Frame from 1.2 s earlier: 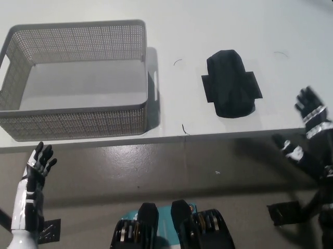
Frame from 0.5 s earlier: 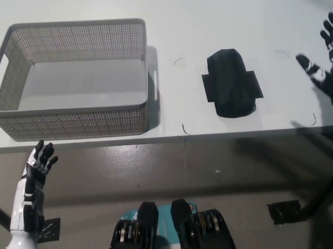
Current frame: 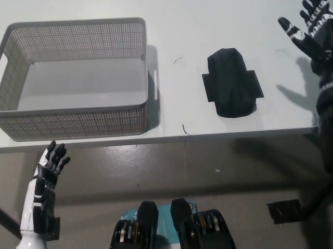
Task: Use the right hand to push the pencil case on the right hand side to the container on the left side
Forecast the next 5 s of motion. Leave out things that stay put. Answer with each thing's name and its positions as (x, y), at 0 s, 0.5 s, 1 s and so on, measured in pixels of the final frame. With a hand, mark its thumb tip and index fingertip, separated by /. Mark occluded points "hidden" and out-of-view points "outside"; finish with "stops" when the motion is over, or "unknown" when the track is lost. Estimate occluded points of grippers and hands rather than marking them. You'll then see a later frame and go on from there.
black fabric pencil case: (231, 84) (231, 84) (231, 84) (231, 84) (231, 84) (231, 84) (214, 86) (181, 92) (166, 95) (160, 96) (169, 95)
left robot hand: (54, 142)/(62, 145) (60, 142)/(69, 145) (61, 143)/(70, 146) (60, 143)/(69, 145) (58, 142)/(67, 145) (57, 139)/(67, 141) (55, 135)/(64, 139) (55, 137)/(65, 139) (54, 136)/(63, 139) (54, 136)/(63, 138) (54, 139)/(63, 141)
right robot hand: (280, 20)/(309, 0) (263, 17)/(289, 5) (251, 34)/(275, 18) (242, 44)/(265, 29) (230, 51)/(250, 38) (223, 53)/(243, 42) (200, 55)/(221, 42) (166, 62)/(187, 48) (147, 65)/(169, 53) (140, 66)/(161, 53) (152, 52)/(174, 37)

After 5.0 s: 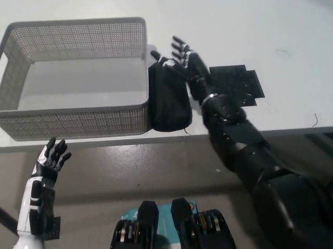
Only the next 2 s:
left robot hand: (54, 139)/(63, 141) (56, 161)/(65, 163) (57, 165)/(67, 168) (59, 168)/(68, 171) (62, 174)/(71, 177)
right robot hand: (152, 52)/(174, 37) (208, 49)/(234, 22) (247, 82)/(278, 43) (267, 149)/(300, 101) (261, 220)/(290, 169)

